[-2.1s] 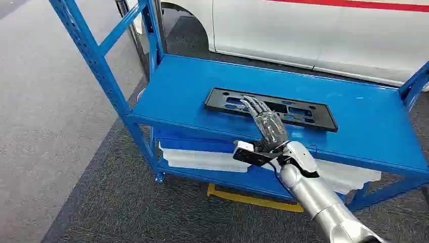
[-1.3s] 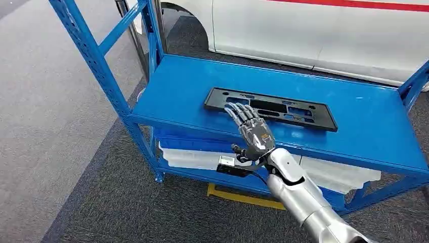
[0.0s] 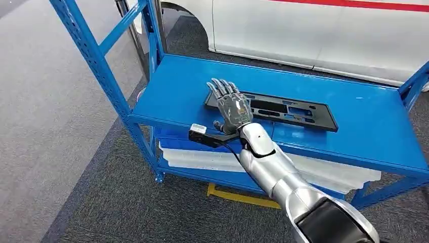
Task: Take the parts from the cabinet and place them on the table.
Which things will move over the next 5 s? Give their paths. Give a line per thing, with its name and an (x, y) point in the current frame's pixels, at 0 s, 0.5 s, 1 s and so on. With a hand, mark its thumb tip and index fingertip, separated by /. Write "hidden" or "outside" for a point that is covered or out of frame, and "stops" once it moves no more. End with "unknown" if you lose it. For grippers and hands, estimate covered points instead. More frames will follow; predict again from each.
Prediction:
black license plate holder: (271, 109) (272, 109) (273, 109) (272, 110) (271, 116) (284, 125) stops
right robot hand: (216, 124)/(207, 83) (214, 126)/(211, 87) (212, 128)/(214, 90) (210, 129)/(217, 94) (211, 130)/(218, 96) (218, 136)/(219, 98) (234, 137)/(234, 100) (250, 139)/(250, 103) (264, 139)/(263, 108) (270, 139)/(266, 124) (271, 140)/(267, 124)

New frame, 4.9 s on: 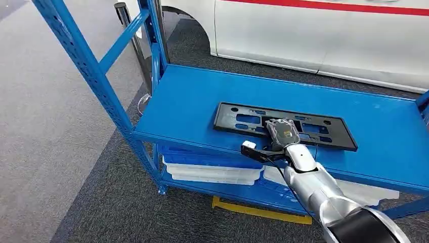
black license plate holder: (286, 126) (285, 126) (278, 102) (281, 92) (284, 92) (284, 92) (284, 94) (284, 96) (286, 99) (296, 101) (305, 104)
right robot hand: (271, 140)/(267, 124) (270, 140)/(267, 124) (273, 125)/(268, 107) (278, 117)/(274, 98) (280, 115)/(278, 96) (280, 116)/(278, 97) (281, 118)/(279, 98) (281, 120)/(280, 99) (282, 122)/(282, 100) (293, 124)/(293, 102) (301, 126)/(302, 104)

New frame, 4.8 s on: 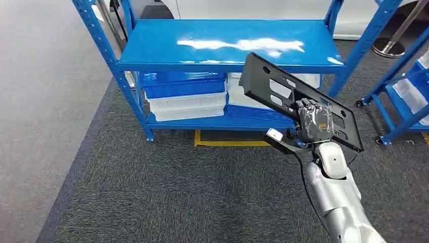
black license plate holder: (301, 102) (312, 106) (314, 111) (304, 117) (301, 117) (301, 123) (302, 125) (305, 121) (309, 116) (316, 112) (322, 108)
right robot hand: (298, 125)/(298, 103) (306, 128)/(309, 106) (307, 133)/(310, 111) (298, 138)/(299, 118) (295, 138)/(295, 118) (293, 144)/(294, 124) (295, 146)/(296, 126) (298, 142)/(300, 122) (303, 138)/(304, 117) (308, 135)/(310, 112) (314, 132)/(316, 108)

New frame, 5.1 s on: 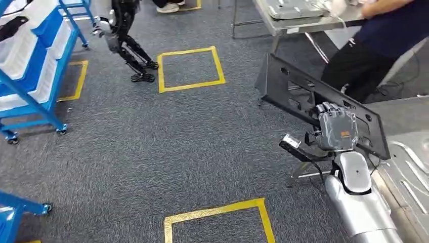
black license plate holder: (324, 107) (335, 82) (347, 89) (356, 103) (364, 116) (369, 127) (363, 134) stops
right robot hand: (315, 131)/(318, 107) (324, 111)/(330, 86) (337, 117)/(342, 93) (345, 128)/(350, 104) (350, 138)/(354, 115) (351, 145)/(353, 122) (337, 145)/(348, 117) (291, 131)/(305, 98) (247, 125)/(260, 79) (222, 133)/(229, 82) (211, 139)/(216, 87)

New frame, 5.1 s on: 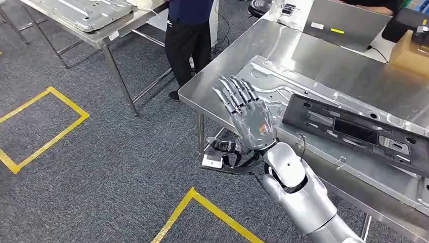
black license plate holder: (360, 135) (371, 145) (392, 162) (417, 186) (412, 191) (422, 220) hidden hidden hidden hidden hidden
right robot hand: (209, 140)/(214, 88) (204, 146)/(208, 94) (203, 149)/(208, 97) (202, 153)/(207, 101) (197, 159)/(201, 105) (193, 162)/(197, 106) (182, 168)/(185, 111) (204, 175)/(212, 119) (241, 181)/(253, 128) (250, 186)/(262, 132) (253, 191)/(265, 138)

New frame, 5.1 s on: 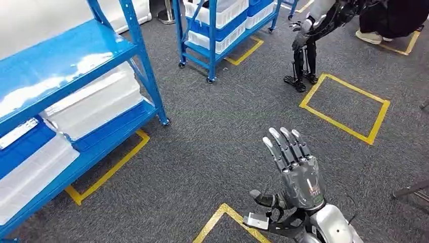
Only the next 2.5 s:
right robot hand: (252, 193)/(265, 139) (253, 194)/(266, 140) (235, 193)/(245, 140) (241, 204)/(251, 151) (243, 206)/(255, 153) (246, 207)/(256, 154)

